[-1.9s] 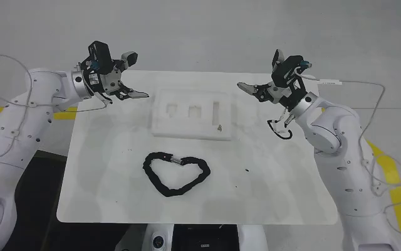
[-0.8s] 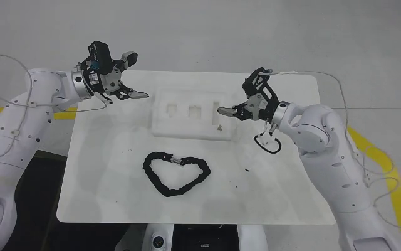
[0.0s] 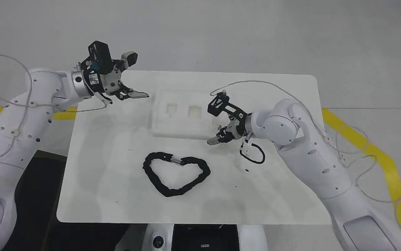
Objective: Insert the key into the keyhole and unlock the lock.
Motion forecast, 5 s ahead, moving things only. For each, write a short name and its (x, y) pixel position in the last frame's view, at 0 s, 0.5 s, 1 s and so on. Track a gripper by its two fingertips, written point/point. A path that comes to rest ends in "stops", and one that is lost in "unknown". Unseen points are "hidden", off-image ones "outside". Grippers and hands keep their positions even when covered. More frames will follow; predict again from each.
small brass key: (219, 129) (219, 129) hidden hidden (218, 130) (224, 125) (232, 120) (223, 113) (216, 110) (220, 108) (226, 106)
white foam tray: (192, 114) (192, 114) (192, 114) (191, 115) (191, 115) (195, 113) (203, 112) stops
robot's left gripper: (136, 53)/(148, 97) (136, 53)/(148, 97) (136, 53)/(148, 97) (136, 53)/(148, 97) (136, 53)/(148, 97) (136, 53)/(148, 97) (136, 53)/(148, 97) (136, 53)/(148, 97) (136, 53)/(148, 97) (136, 54)/(148, 97) (169, 97)/(168, 140)
robot's right gripper: (206, 144)/(227, 118) (206, 146)/(225, 119) (208, 136)/(218, 123) (212, 134)/(219, 126) (217, 129)/(217, 128) (221, 121)/(222, 120) (234, 118)/(235, 118) (223, 109)/(224, 109) (214, 113)/(214, 113) (231, 105)/(231, 105) (231, 105)/(231, 105)

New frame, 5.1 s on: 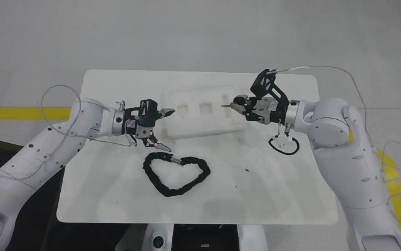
small brass key: (227, 106) (227, 106) (227, 106) (227, 106) (227, 106) (227, 106) (227, 106) (224, 109) (206, 126) (193, 136) (189, 137)
black chain lock: (176, 173) (176, 173) (176, 173) (176, 173) (176, 173) (176, 173) (176, 173) (176, 172) (177, 167) stops
robot's left gripper: (174, 109)/(170, 152) (178, 135)/(165, 174) (178, 135)/(166, 174) (178, 142)/(165, 180) (177, 146)/(162, 182) (180, 150)/(170, 177) (180, 156)/(176, 168) (180, 155)/(180, 156) (180, 140)/(180, 141) (183, 137)/(183, 138) (183, 137)/(184, 138)
robot's right gripper: (231, 105)/(231, 105) (231, 105)/(231, 105) (231, 105)/(231, 105) (231, 105)/(231, 105) (231, 105)/(231, 105) (231, 105)/(231, 105) (231, 105)/(231, 105) (231, 105)/(231, 105) (210, 123)/(210, 123) (193, 139)/(193, 138) (192, 137)/(192, 136)

